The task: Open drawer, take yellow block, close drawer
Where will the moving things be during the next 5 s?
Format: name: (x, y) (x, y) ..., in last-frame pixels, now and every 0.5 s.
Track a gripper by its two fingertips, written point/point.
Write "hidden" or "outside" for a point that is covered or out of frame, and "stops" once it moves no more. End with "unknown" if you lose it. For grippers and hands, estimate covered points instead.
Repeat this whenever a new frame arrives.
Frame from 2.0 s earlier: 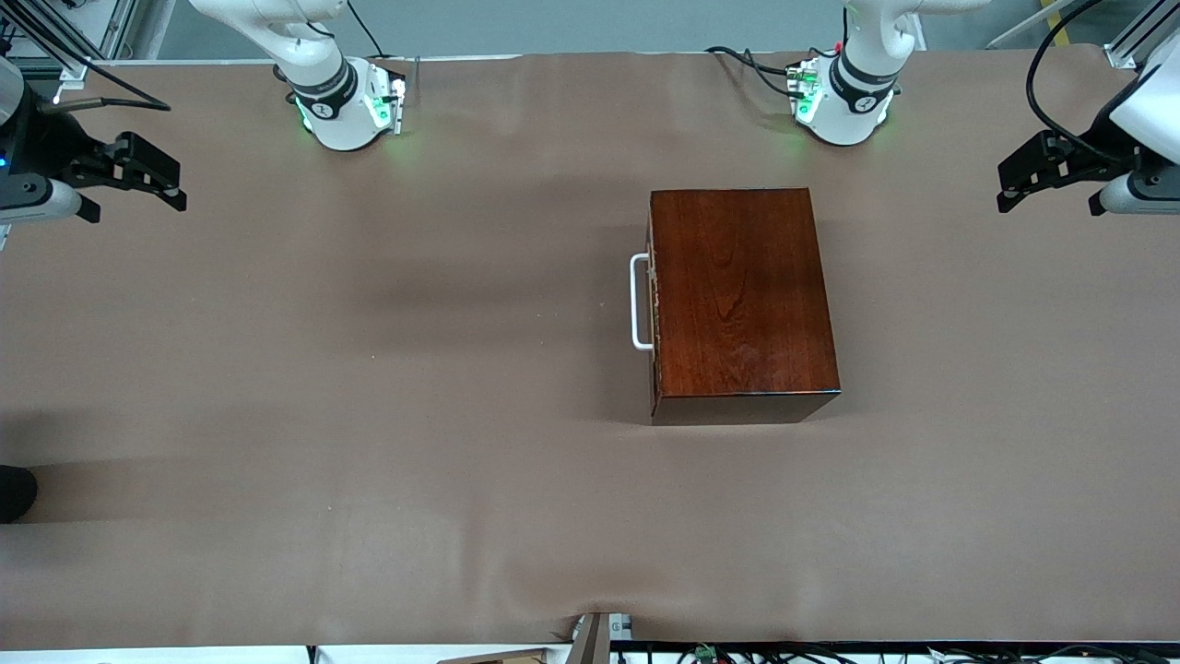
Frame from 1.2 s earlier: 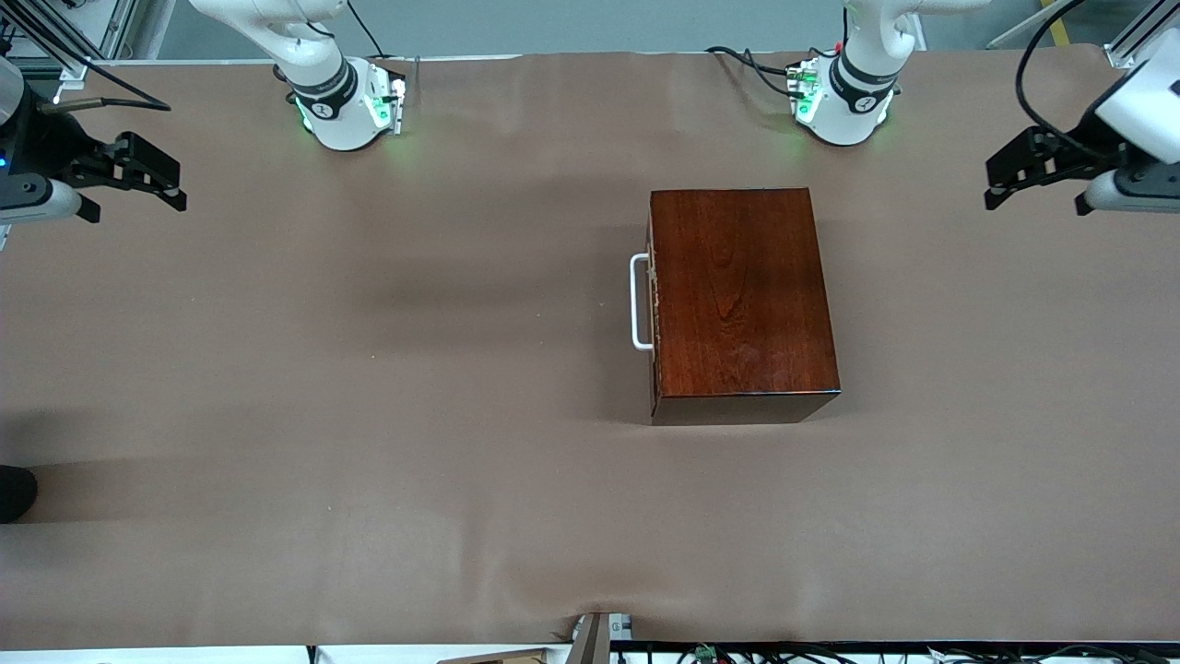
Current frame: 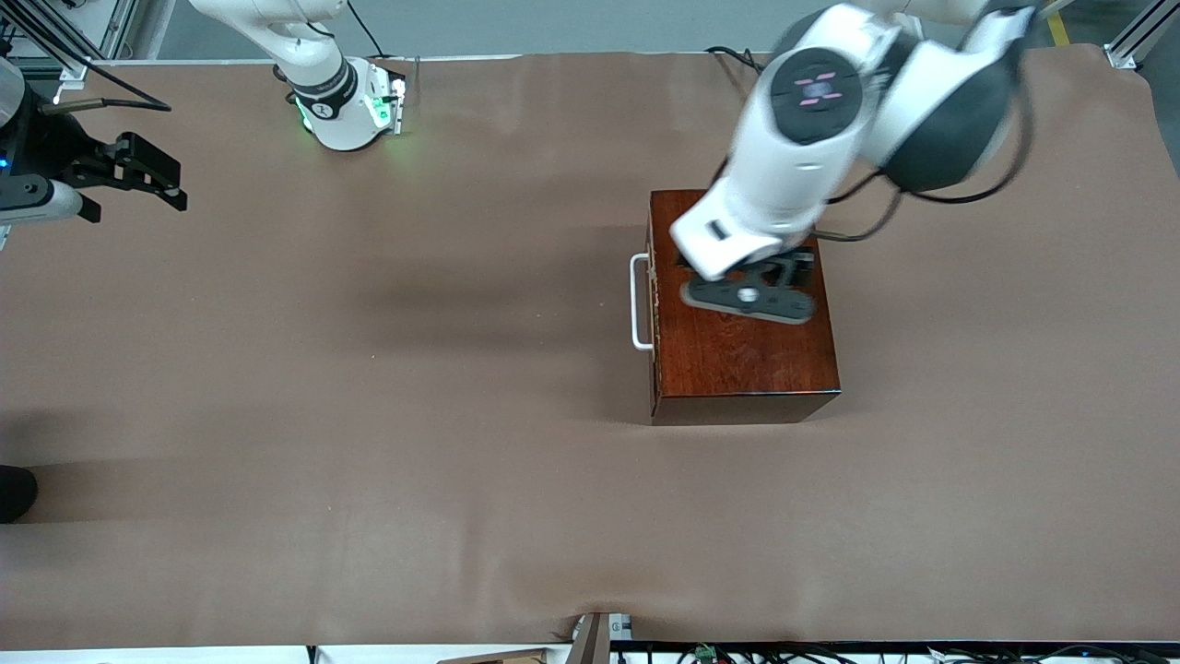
wooden drawer with white handle: (719, 304) (719, 304) (719, 304) (719, 304) (719, 304) (716, 304) (706, 304) (693, 305) (681, 306) (664, 306) (627, 305)
yellow block: hidden hidden hidden hidden hidden hidden hidden hidden (651, 288) (640, 288) (597, 286)
robot's left gripper: (699, 277)/(768, 289) (617, 289)/(678, 290) (589, 292)/(643, 291) (589, 296)/(640, 295) (590, 299)/(639, 298) (584, 305)/(633, 300) (572, 313)/(621, 303) (561, 317)/(610, 304) (549, 320)/(599, 305) (531, 320)/(581, 306) (482, 310)/(534, 302)

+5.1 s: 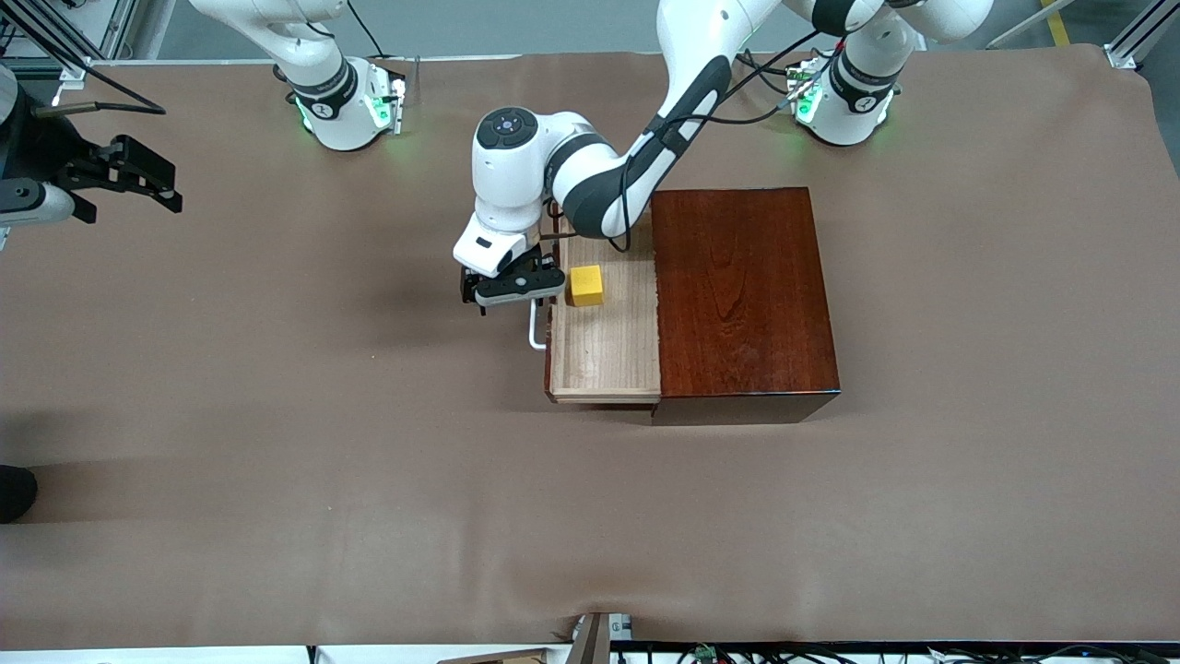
robot's left gripper: (483, 311)/(534, 302) (490, 312)/(542, 302) (502, 315)/(554, 302) (490, 305)/(546, 292) (576, 282)/(641, 264) (720, 268)/(793, 246) (888, 262)/(969, 239) (975, 265)/(1060, 247) (1014, 260)/(1102, 246) (1003, 251)/(1087, 239) (997, 231)/(1077, 226)
robot's right gripper: (99, 216)/(178, 206) (104, 224)/(182, 215) (107, 238)/(182, 229) (113, 259)/(187, 250) (147, 251)/(218, 253) (218, 249)/(283, 260) (297, 241)/(359, 262) (390, 228)/(445, 260) (466, 220)/(509, 263) (540, 237)/(570, 285) (558, 243)/(580, 294)

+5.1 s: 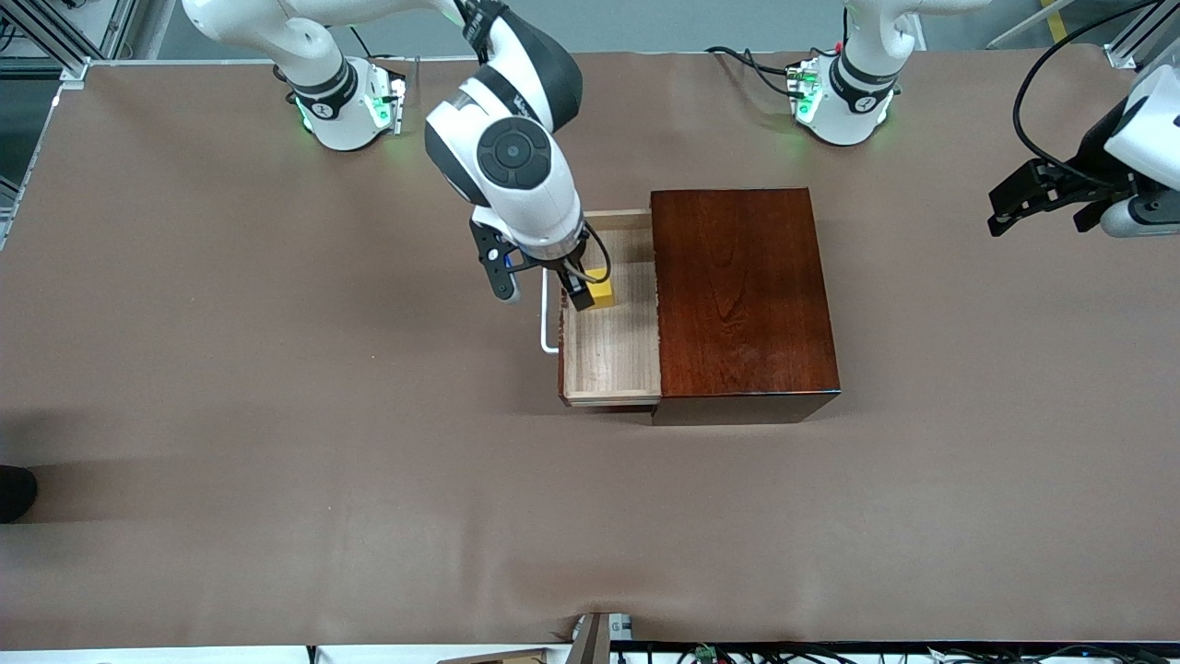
yellow block: (596, 288) (596, 288) (596, 288) (595, 288) (594, 288) (599, 290) (590, 299) (550, 308) (484, 318) (409, 330) (322, 353)
robot's left gripper: (995, 230)/(1074, 226) (991, 228)/(1072, 228) (988, 227)/(1069, 228) (990, 224)/(1072, 225) (991, 222)/(1073, 223) (989, 222)/(1070, 223) (926, 225)/(1006, 233) (810, 243)/(883, 248) (694, 246)/(761, 246) (577, 259)/(639, 250) (507, 289)/(560, 268)
robot's right gripper: (561, 245)/(582, 296) (574, 252)/(590, 303) (587, 246)/(601, 295) (586, 253)/(599, 299) (587, 265)/(595, 294) (595, 269)/(602, 299) (586, 281)/(592, 312) (546, 285)/(561, 315) (457, 293)/(482, 320) (383, 321)/(413, 343) (295, 346)/(327, 362)

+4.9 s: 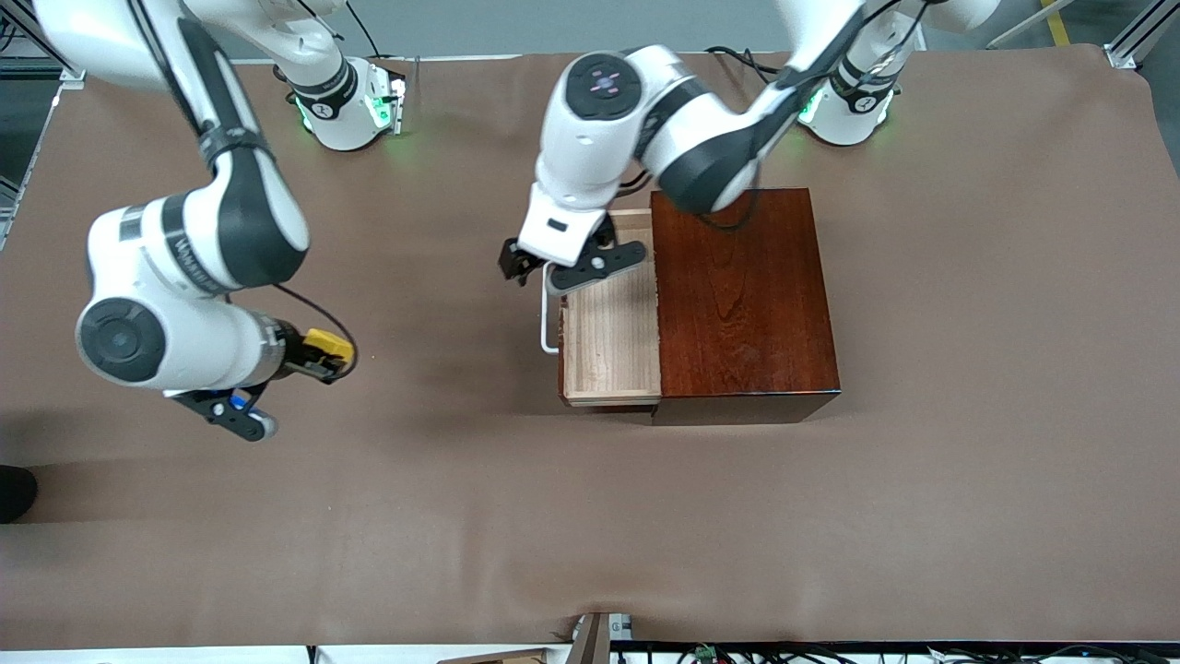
wooden drawer with white handle: (629, 306) (629, 306) (629, 306) (629, 305) (637, 304) (662, 304) (697, 304) (709, 304) (715, 304) stops
yellow block: (326, 350) (296, 360) (264, 361) (254, 358) (265, 361) stops
robot's left gripper: (519, 281)/(574, 261) (472, 310)/(516, 285) (491, 322)/(522, 288) (506, 326)/(534, 288) (512, 322)/(539, 284) (549, 328)/(572, 286) (581, 330)/(601, 285) (605, 333)/(623, 286) (606, 333)/(624, 287) (594, 327)/(631, 287) (653, 332)/(711, 299)
robot's right gripper: (304, 344)/(335, 360) (271, 355)/(303, 366) (243, 357)/(273, 364) (231, 359)/(262, 364) (242, 361)/(271, 365) (234, 360)/(280, 366) (227, 365)/(279, 368) (214, 364)/(271, 367) (185, 342)/(248, 344) (125, 291)/(198, 293) (121, 274)/(194, 274)

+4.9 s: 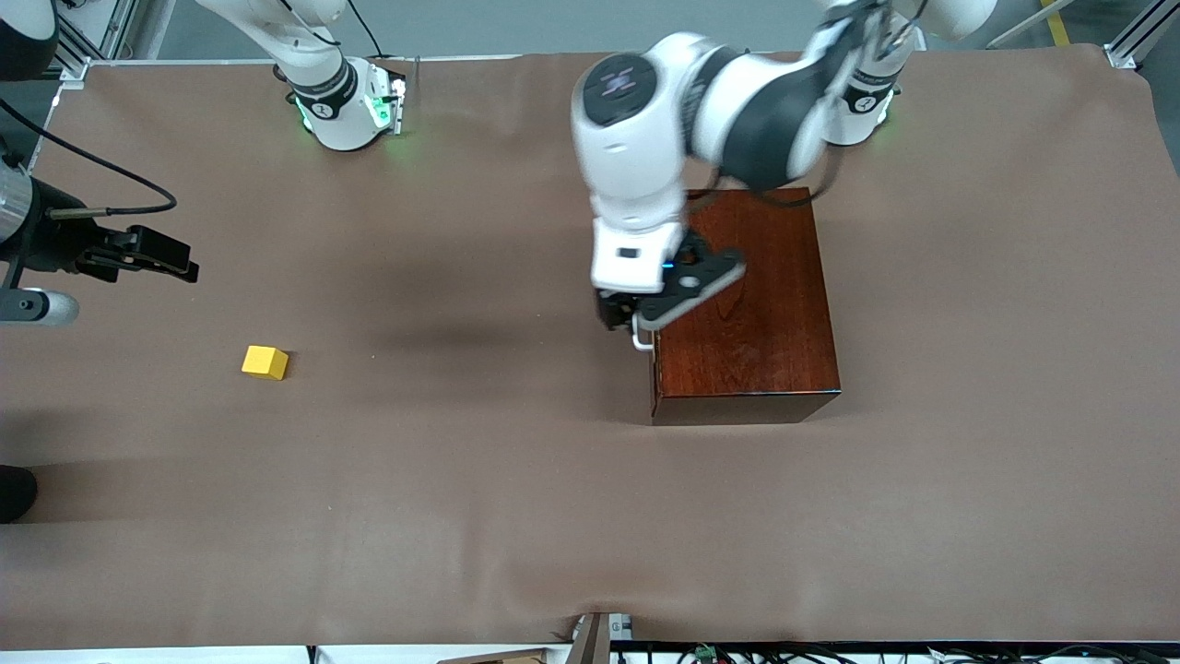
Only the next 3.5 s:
robot's left gripper: (634, 330)/(689, 296) (752, 344)/(818, 315) (850, 317)/(919, 290) (918, 304)/(991, 279) (955, 302)/(1035, 285) (1007, 274)/(1091, 266) (997, 234)/(1081, 232) (983, 199)/(1066, 200)
robot's right gripper: (121, 274)/(194, 274) (112, 254)/(187, 255) (81, 236)/(158, 234) (75, 229)/(148, 223) (80, 217)/(153, 210) stops

